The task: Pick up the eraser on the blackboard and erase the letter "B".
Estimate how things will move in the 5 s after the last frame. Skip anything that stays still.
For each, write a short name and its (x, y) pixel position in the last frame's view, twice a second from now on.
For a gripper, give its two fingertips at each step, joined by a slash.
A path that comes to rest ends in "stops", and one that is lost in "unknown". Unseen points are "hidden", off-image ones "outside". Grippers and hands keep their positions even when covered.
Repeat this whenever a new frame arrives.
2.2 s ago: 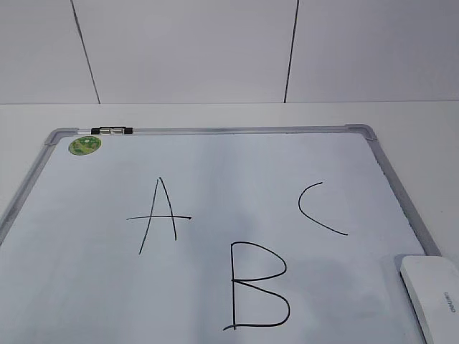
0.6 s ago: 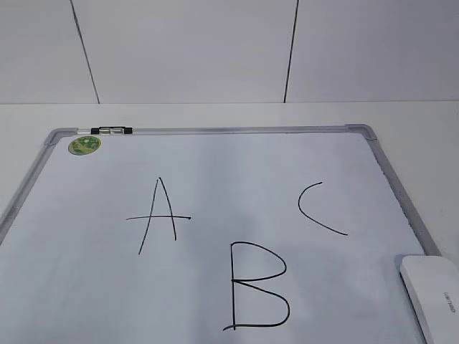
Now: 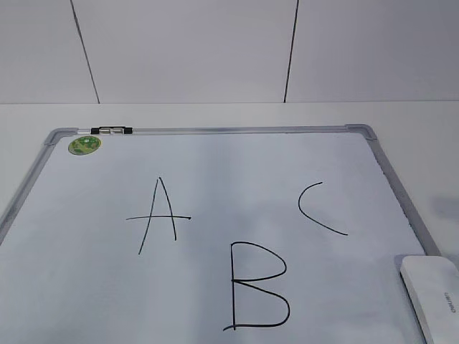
robot's left gripper: outside outside outside outside outside/(16, 166) (3, 176)/(29, 176) (22, 184)/(46, 184) (29, 186)/(53, 187) (28, 188)/(52, 188) (26, 191)/(50, 191) (26, 191)/(49, 192)
robot's right gripper: outside outside outside outside outside outside outside outside (458, 291)/outside (456, 309)/outside (444, 304)/outside

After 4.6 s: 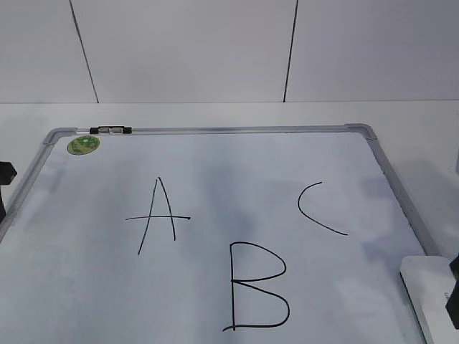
robot's left gripper: (26, 191)/(49, 192) (26, 191)/(49, 192) (28, 187)/(52, 188) (34, 175)/(54, 176) (41, 169)/(58, 170) (42, 185)/(59, 187) (46, 188)/(59, 190) (50, 190)/(58, 190) (55, 190)/(58, 190) stops
robot's right gripper: (454, 319)/outside (438, 303)/outside (426, 291)/outside (426, 291)/outside (426, 290)/outside (426, 290)/outside (426, 290)/outside (431, 296)/outside (443, 296)/outside (433, 289)/outside (425, 298)/outside

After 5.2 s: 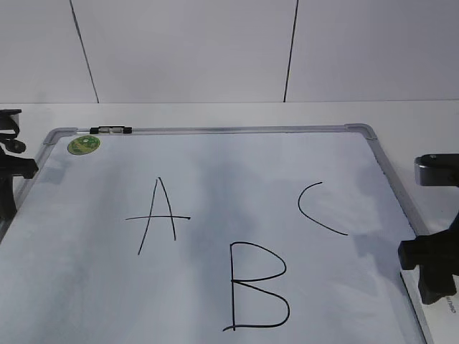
white eraser: (443, 307) (443, 307) (443, 307) (443, 307) (443, 307) (443, 307) (445, 307) (449, 301) (454, 295) (419, 282) (360, 280)
robot's right gripper: (425, 296)/outside (430, 285)/outside (447, 293)/outside (440, 295)/outside (423, 301)/outside (420, 314)/outside (420, 320)/outside (421, 319)/outside (423, 300)/outside (399, 282)/(448, 283) (328, 275)/(374, 266)

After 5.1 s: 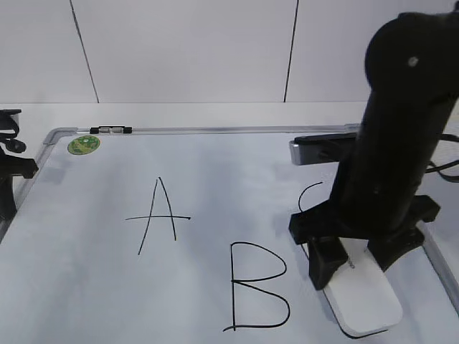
white eraser: (351, 281) (303, 277) (279, 282) (261, 289) (243, 295) (223, 302) (227, 298) (251, 276) (276, 256) (261, 272) (240, 297)
whiteboard with grey frame: (221, 244) (221, 244) (220, 244) (219, 246) (218, 247) (217, 247) (218, 247) (219, 247) (222, 248) (221, 249) (220, 253)
robot's left gripper: (55, 191)/(59, 192) (55, 192)/(58, 192) (55, 193)/(58, 193) (55, 193)/(58, 193) (52, 195)/(55, 195) (51, 195)/(54, 196) (51, 195)/(54, 196) (53, 196)/(54, 196) (54, 196)/(55, 196) (53, 198)/(54, 198) (51, 200)/(52, 200)
robot's right gripper: (321, 281)/(367, 271) (271, 285)/(313, 267) (261, 294)/(301, 275) (261, 301)/(301, 282) (216, 311)/(256, 285) (188, 325)/(229, 296) (195, 316)/(236, 289) (227, 282)/(266, 263) (264, 255)/(301, 240) (251, 268)/(285, 246) (208, 327)/(243, 291)

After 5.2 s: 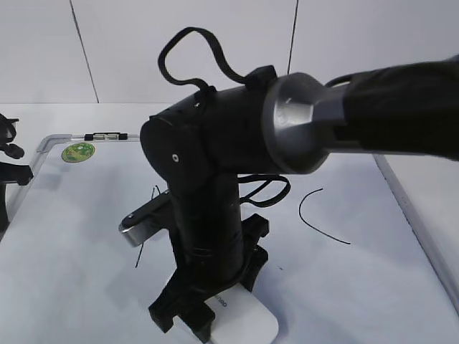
white eraser: (230, 310) (208, 343) (234, 315) (260, 287) (288, 260) (289, 260) (239, 309) (214, 327) (245, 283) (270, 249) (310, 216)
robot's right gripper: (200, 340)/(235, 302) outside/(214, 333) outside/(220, 331) (232, 303)/(267, 279) (273, 264)/(308, 248) (266, 273)/(298, 253) outside/(237, 309) outside/(215, 338) (227, 292)/(264, 273) (251, 258)/(286, 243) (268, 213)/(303, 200)

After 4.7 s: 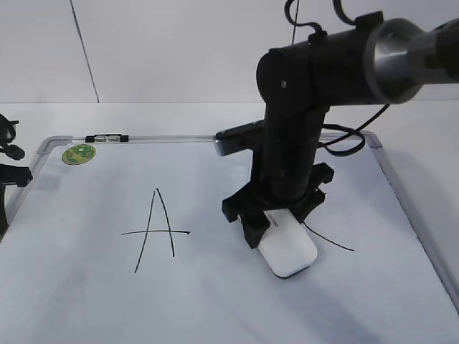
white eraser: (279, 236) (328, 204) (376, 187) (390, 182) (391, 185) (386, 188) (384, 189) stops
robot's right gripper: (254, 241)/(288, 225) (299, 203)/(335, 194) (356, 187)/(393, 183) (368, 183)/(405, 179) (371, 182)/(408, 177) (364, 190)/(399, 187) (362, 189)/(398, 185) (362, 196)/(398, 193) (363, 196)/(399, 192) (361, 202)/(404, 196) (355, 169)/(395, 166)

